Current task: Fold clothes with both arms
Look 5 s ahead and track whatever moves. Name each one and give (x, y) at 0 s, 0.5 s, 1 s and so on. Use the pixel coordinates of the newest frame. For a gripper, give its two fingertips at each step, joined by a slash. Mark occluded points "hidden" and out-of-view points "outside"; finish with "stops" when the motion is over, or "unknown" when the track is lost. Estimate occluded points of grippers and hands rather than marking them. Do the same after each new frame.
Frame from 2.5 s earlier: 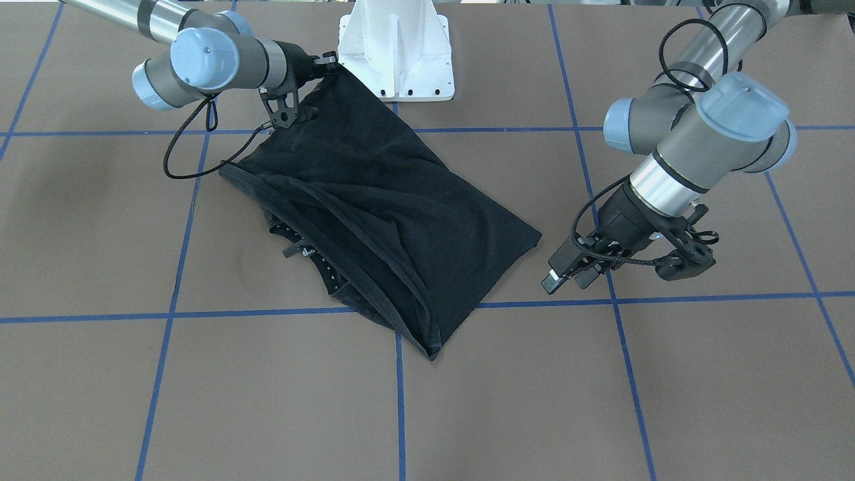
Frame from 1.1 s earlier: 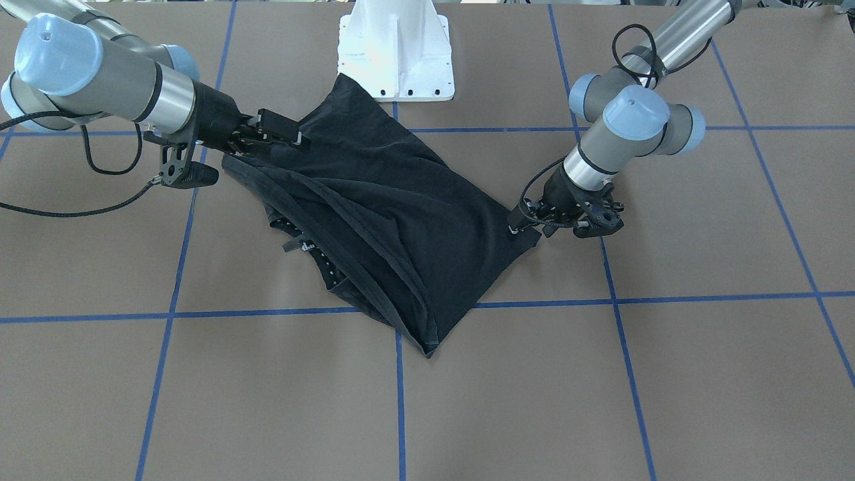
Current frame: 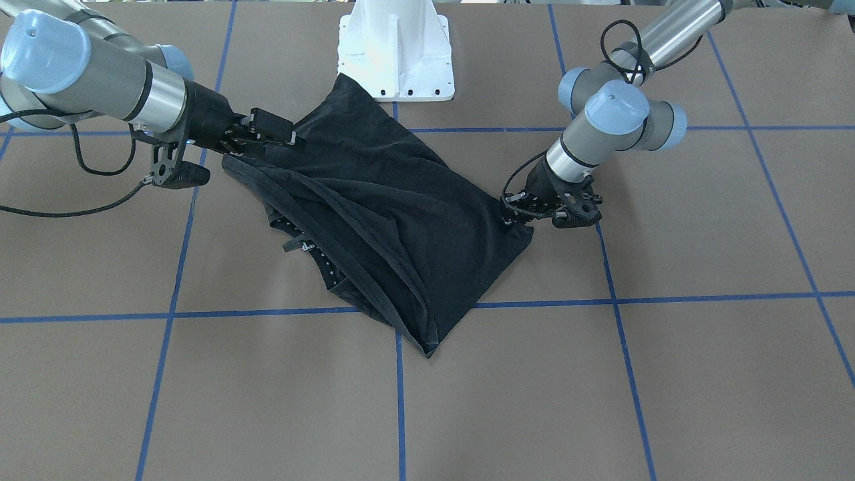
black folded shirt: (382, 215) (395, 236) (409, 257) (419, 276) (425, 286) stops
robot's left gripper: (515, 229)/(499, 230) (524, 245)/(524, 245) (524, 307)/(523, 307) (519, 368)/(519, 368) (573, 376)/(553, 379) (618, 336)/(574, 336) (621, 320)/(578, 320) stops
robot's right gripper: (303, 146)/(267, 154) (301, 150)/(264, 157) (293, 162)/(257, 170) (288, 177)/(252, 184) (300, 179)/(263, 189) (344, 190)/(301, 202) (361, 184)/(320, 193) (352, 192)/(316, 200) stops

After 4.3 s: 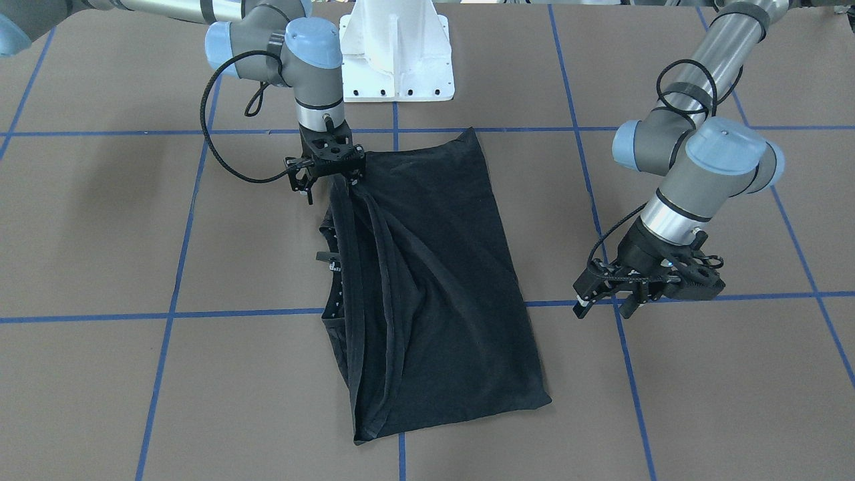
robot's right gripper: (348, 193)/(313, 201) (351, 192)/(316, 201) (346, 194)/(312, 203) (334, 201)/(299, 210) (308, 199)/(273, 208) (296, 179)/(260, 190) (348, 192)/(312, 204) (359, 202)/(336, 210) (378, 196)/(340, 209) (382, 202)/(341, 216) (375, 211)/(334, 224)

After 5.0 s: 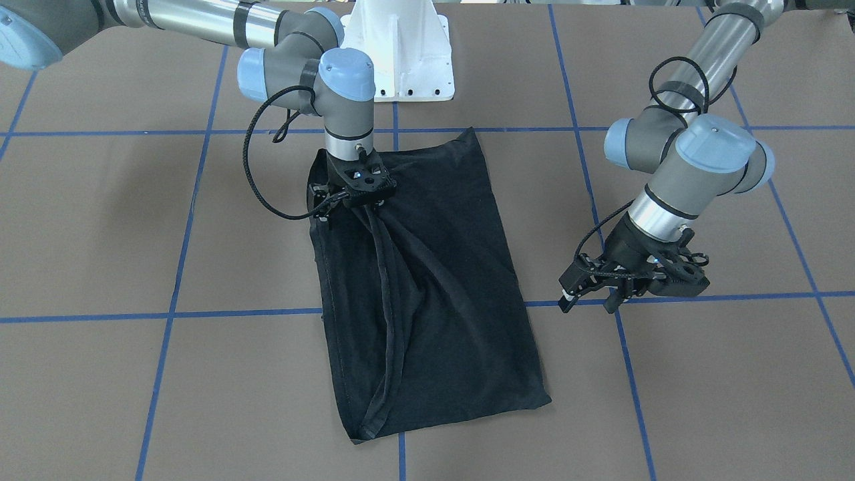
robot's left gripper: (604, 311)/(562, 310) (601, 310)/(559, 309) (599, 310)/(556, 308) (596, 311)/(553, 309) (595, 311)/(553, 308) (595, 310)/(553, 308) (595, 310)/(553, 308) (587, 307)/(545, 305) stops
robot's right gripper: (374, 213)/(332, 226) (338, 233)/(294, 247) (283, 230)/(236, 244) (318, 237)/(271, 255) (359, 228)/(314, 248) (372, 227)/(331, 246) (370, 250)/(331, 268) (320, 289)/(302, 297) (297, 296)/(286, 301) (330, 296)/(316, 302) (369, 320)/(361, 324)

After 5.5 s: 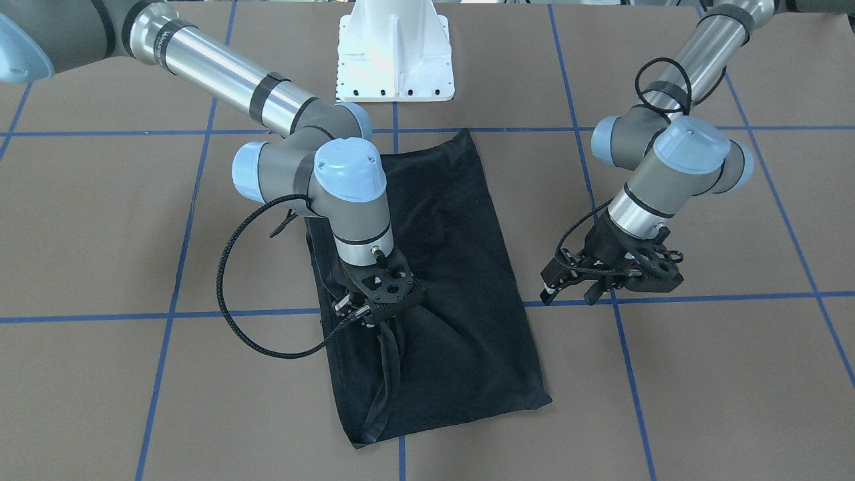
robot's left gripper: (584, 303)/(544, 302) (585, 304)/(544, 303) (584, 303)/(543, 302) (583, 304)/(543, 302) (582, 304)/(541, 303) (581, 304)/(540, 302) (580, 303)/(539, 302) (579, 303)/(538, 301) (563, 321)/(521, 319) (561, 373)/(517, 375) (559, 409)/(516, 414)
robot's right gripper: (389, 324)/(380, 329) (396, 319)/(376, 329) (390, 321)/(380, 326) (382, 324)/(381, 324) (367, 328)/(367, 328) (339, 320)/(338, 320) (308, 322)/(308, 322) (329, 323)/(300, 334) (369, 314)/(316, 331) (376, 303)/(323, 321) (369, 300)/(315, 317)

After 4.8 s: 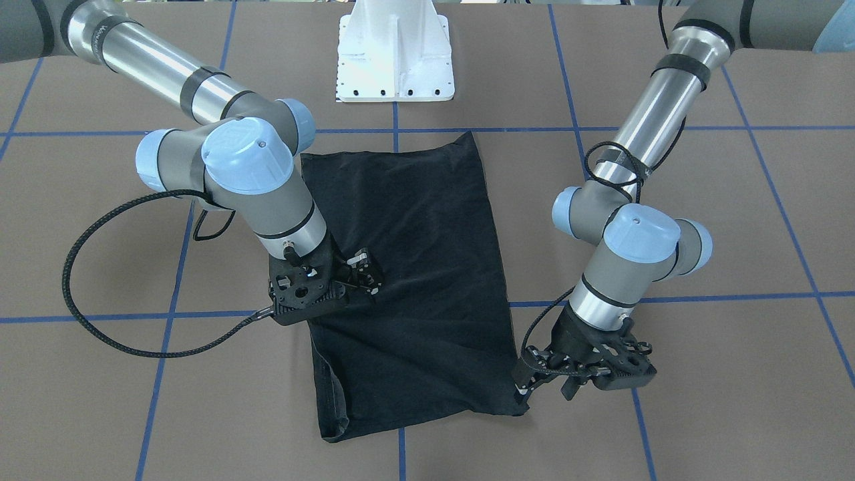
black folded shirt: (407, 286) (407, 286) (407, 286) (412, 295) (423, 314) (448, 344) (460, 357) stops
robot's left gripper: (562, 396)/(518, 401) (549, 414)/(508, 419) (530, 405)/(493, 409) (504, 403)/(492, 404) (519, 437)/(518, 437) (557, 471)/(556, 471) outside (644, 442)/(592, 450) (613, 383)/(565, 384) (598, 367)/(553, 367) (597, 365)/(551, 364)
robot's right gripper: (373, 300)/(319, 318) (366, 301)/(312, 318) (359, 306)/(304, 323) (348, 310)/(293, 327) (324, 312)/(271, 331) (317, 313)/(264, 331) (322, 306)/(270, 322) (368, 269)/(320, 277) (393, 256)/(347, 255) (398, 242)/(352, 239) (396, 243)/(352, 239)

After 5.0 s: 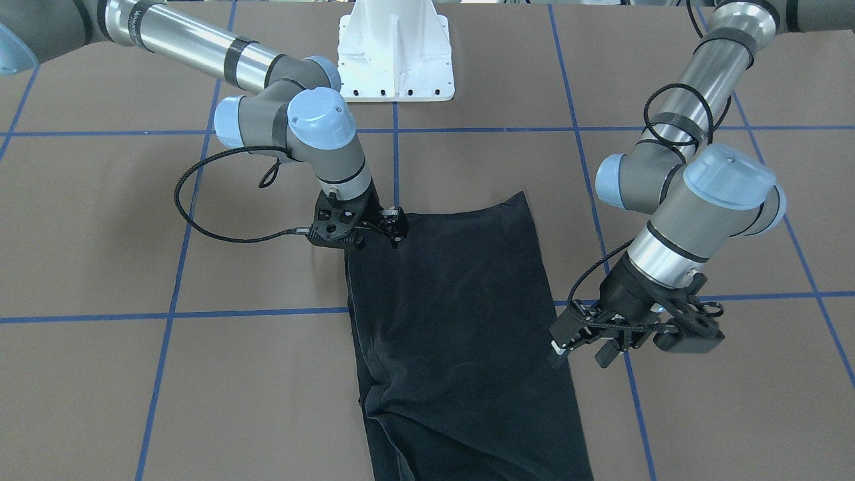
robot's left gripper: (596, 365)/(551, 364) (596, 364)/(550, 363) (596, 364)/(550, 363) (595, 364)/(550, 363) (596, 364)/(550, 363) (595, 364)/(550, 363) (594, 364)/(548, 362) (592, 363)/(547, 362) (591, 363)/(545, 361) (591, 363)/(545, 361) (577, 346)/(532, 343)
robot's right gripper: (397, 244)/(353, 239) (407, 250)/(363, 243) (411, 247)/(367, 241) (411, 244)/(369, 238) (413, 245)/(374, 239) (404, 245)/(384, 242) (403, 246)/(384, 243) (403, 245)/(384, 243) (404, 245)/(386, 242) (398, 242)/(396, 241) (401, 236)/(399, 236)

